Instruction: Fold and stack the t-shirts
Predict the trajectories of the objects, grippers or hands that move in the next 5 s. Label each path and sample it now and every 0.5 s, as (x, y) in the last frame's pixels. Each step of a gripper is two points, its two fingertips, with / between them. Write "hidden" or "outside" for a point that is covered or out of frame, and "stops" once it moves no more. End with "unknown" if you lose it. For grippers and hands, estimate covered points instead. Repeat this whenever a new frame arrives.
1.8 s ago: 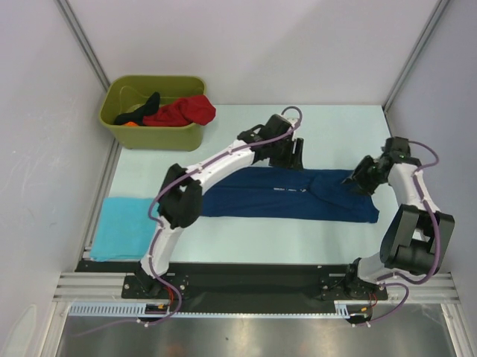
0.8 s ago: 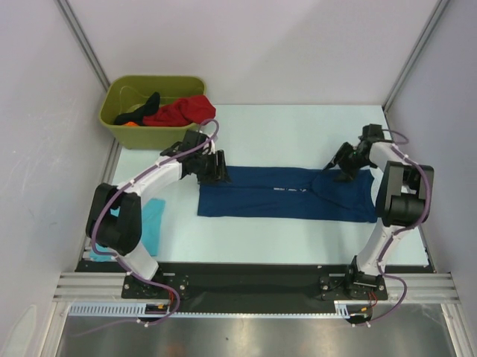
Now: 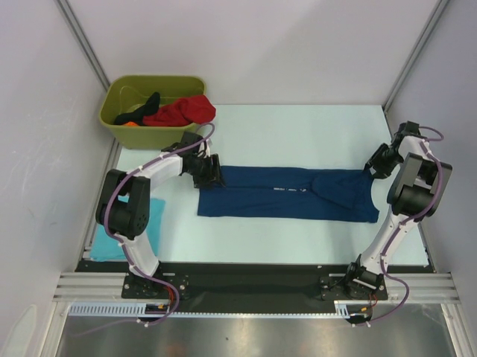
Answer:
navy blue t-shirt: (288, 194) (288, 194) (290, 182) (291, 174) (291, 173) (291, 173) (291, 173) (291, 174) (293, 182) (295, 191) (297, 196)
robot's left gripper: (213, 188)/(225, 185) (209, 186)/(221, 184) (202, 184)/(215, 182) (203, 215)/(217, 215) (203, 209)/(217, 208) (207, 207)/(220, 205) (206, 215)/(219, 213) (206, 216)/(219, 214) (202, 217)/(216, 216) (201, 216)/(215, 216) (205, 222)/(221, 225)
robot's right gripper: (364, 172)/(371, 177) (367, 174)/(368, 174) (360, 150)/(360, 150) (337, 122)/(343, 124) (341, 132)/(358, 140) (262, 220)/(274, 229) (234, 228)/(241, 236) (231, 221)/(237, 230) (234, 224)/(235, 226) (253, 240)/(253, 240) (273, 267)/(283, 272)

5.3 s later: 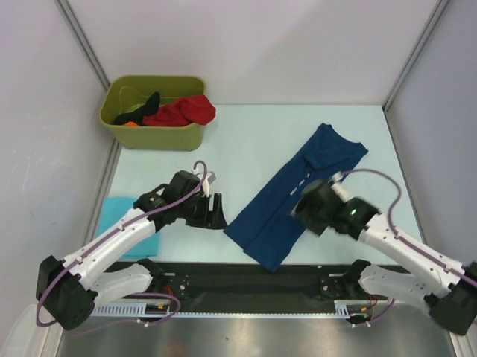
navy blue t-shirt: (297, 196) (297, 196) (297, 196) (299, 191) (303, 183) stops
robot's left gripper: (210, 224)/(226, 226) (220, 209)/(236, 211) (223, 206)/(239, 206) (225, 198)/(241, 196) (231, 200)/(247, 197) (242, 220)/(256, 218) (256, 225)/(265, 223) (261, 229)/(262, 229) (264, 233)/(264, 233) stops
robot's right gripper: (290, 214)/(303, 225) (350, 163)/(360, 175) (361, 149)/(369, 158) (354, 135)/(354, 135) (333, 112)/(338, 116) (359, 102)/(368, 112) (305, 124)/(305, 124) (301, 144)/(301, 144) (307, 140)/(307, 140) (302, 152)/(302, 152) (309, 145)/(318, 152)

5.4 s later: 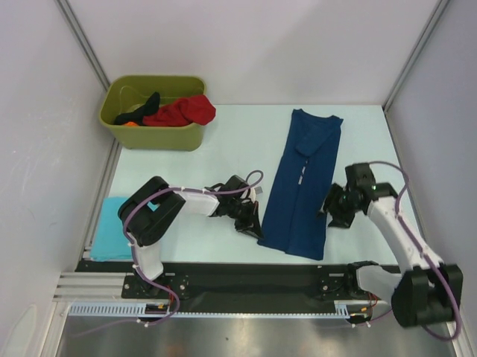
navy blue t-shirt: (303, 186) (303, 187) (301, 188) (302, 183) (305, 171) (307, 163) stops
robot's left gripper: (263, 238)/(263, 238) (262, 239)/(262, 239) (259, 241)/(259, 241) (259, 241)/(259, 241) (283, 190)/(283, 190) (284, 164)/(284, 164) (287, 158)/(287, 158) (266, 160)/(278, 153) (266, 159)/(282, 159) (260, 183)/(271, 185) (270, 191)/(276, 191)
robot's right gripper: (316, 215)/(329, 224) (311, 251)/(322, 257) (315, 249)/(325, 256) (316, 256)/(316, 256) (325, 206)/(325, 206) (330, 174)/(330, 174) (332, 173)/(332, 173) (346, 158)/(353, 164) (334, 178)/(345, 188) (321, 199)/(330, 206) (323, 203)/(326, 205)

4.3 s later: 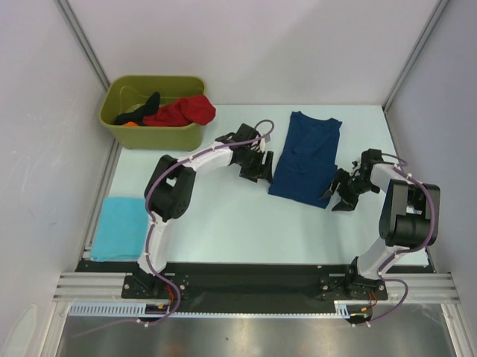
navy blue t-shirt: (307, 161) (307, 161) (306, 163) (302, 169) (300, 172) (300, 172) (300, 172) (300, 172) (300, 172) (300, 171) (295, 164)
robot's left gripper: (258, 181)/(272, 183) (265, 189)/(276, 189) (273, 198)/(273, 198) (265, 214)/(278, 214) (259, 180)/(270, 178) (271, 176)/(278, 174) (271, 174)/(276, 173) (266, 151)/(276, 147) (270, 135)/(276, 130) (273, 132)/(273, 132) (263, 124)/(265, 122)
robot's right gripper: (320, 198)/(332, 208) (321, 201)/(329, 207) (326, 206)/(327, 207) (333, 196)/(344, 204) (327, 170)/(336, 178) (323, 171)/(329, 177) (325, 169)/(330, 172) (326, 134)/(334, 141) (316, 127)/(322, 133) (316, 131)/(317, 132) (307, 123)/(308, 125)

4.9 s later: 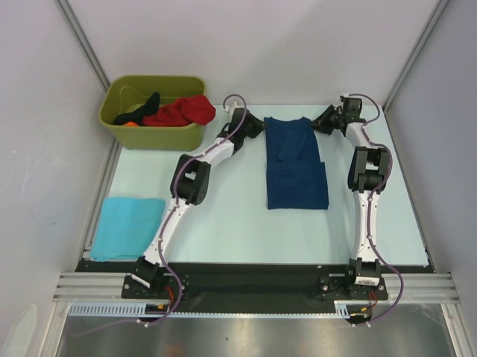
robot's left gripper: (266, 125)/(266, 125) (246, 131)/(257, 125) (260, 187)/(270, 181) (270, 213)/(274, 204) (270, 218)/(272, 208) (274, 214)/(275, 204) (273, 211)/(275, 202) (271, 210)/(273, 202) (269, 207)/(270, 201) (270, 204)/(270, 204) (265, 217)/(265, 217)
robot's right gripper: (308, 126)/(309, 127) (328, 126)/(337, 136) (331, 189)/(340, 203) (325, 204)/(330, 218) (324, 204)/(327, 213) (322, 198)/(325, 208) (322, 197)/(326, 207) (322, 197)/(326, 207) (323, 197)/(326, 207) (325, 204)/(325, 204) (326, 210)/(326, 210)

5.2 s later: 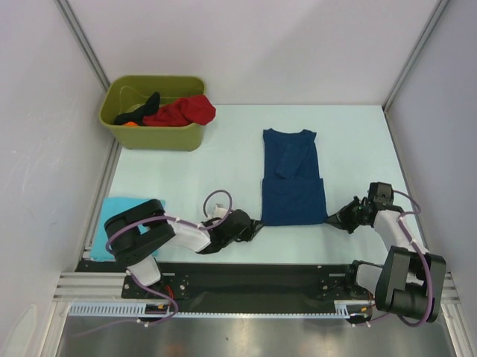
navy blue t-shirt: (293, 179) (293, 188) (291, 188) (294, 175) (294, 168) (292, 165) stops
robot's left gripper: (263, 223)/(263, 223) (261, 232)/(261, 232) (256, 219)/(256, 219) (264, 170)/(264, 170) (263, 154)/(263, 154) (260, 145)/(260, 145) (262, 141)/(262, 141) (255, 142)/(258, 131) (258, 138)/(265, 131) (289, 158)/(291, 157) (276, 179)/(278, 178)
robot's right gripper: (325, 220)/(325, 220) (326, 230)/(326, 230) (326, 229)/(326, 229) (327, 172)/(327, 172) (324, 146)/(324, 146) (318, 140)/(318, 140) (316, 139)/(316, 139) (317, 128)/(321, 134) (318, 134)/(324, 143) (301, 136)/(301, 137) (310, 136)/(310, 136)

